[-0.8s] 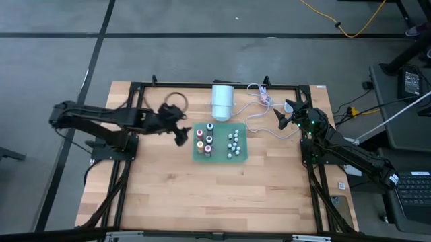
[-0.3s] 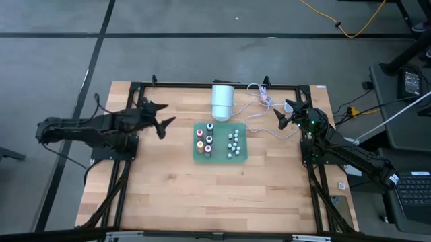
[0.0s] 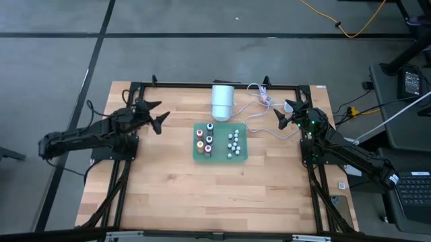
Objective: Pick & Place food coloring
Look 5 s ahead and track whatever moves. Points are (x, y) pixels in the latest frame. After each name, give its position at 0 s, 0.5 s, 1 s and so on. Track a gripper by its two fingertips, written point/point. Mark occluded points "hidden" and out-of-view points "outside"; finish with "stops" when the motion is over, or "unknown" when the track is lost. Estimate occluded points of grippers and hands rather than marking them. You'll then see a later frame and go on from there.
robot's left gripper: (162, 102)/(170, 111) (167, 109)/(173, 120) (165, 106)/(172, 117) (161, 101)/(168, 112) stops

